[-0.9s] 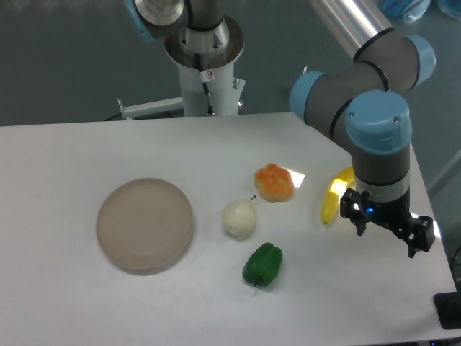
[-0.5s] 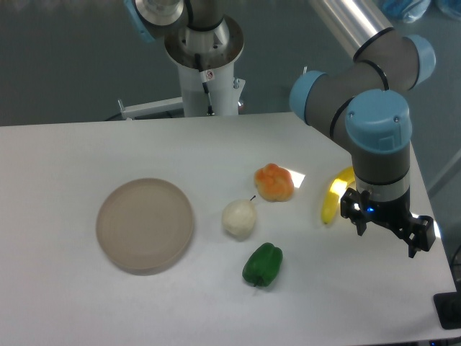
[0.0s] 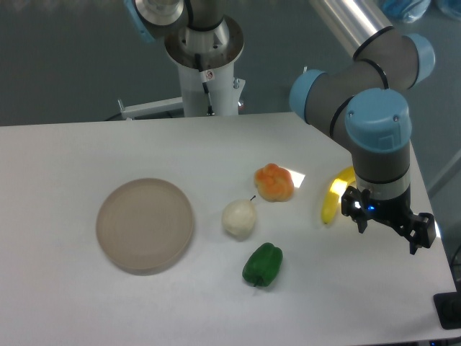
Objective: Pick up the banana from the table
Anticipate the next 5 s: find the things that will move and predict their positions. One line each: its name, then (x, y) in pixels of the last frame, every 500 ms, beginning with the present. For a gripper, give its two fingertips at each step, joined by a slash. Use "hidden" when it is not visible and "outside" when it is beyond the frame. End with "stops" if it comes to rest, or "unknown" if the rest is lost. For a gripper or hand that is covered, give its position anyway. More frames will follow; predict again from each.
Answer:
yellow banana: (341, 188) (341, 188) (341, 188) (341, 188) (341, 188) (341, 188) (343, 189) (346, 190) (357, 192) (379, 199) (358, 201)
gripper: (412, 250)/(365, 231) (425, 231)/(379, 214) (421, 202)/(381, 181) (399, 187)/(364, 167) (371, 190)/(338, 171) (360, 192)/(328, 174) (354, 191)/(325, 174) (348, 188)/(336, 181) (360, 188)/(347, 181) (387, 197)/(372, 191) (377, 217)/(359, 211)

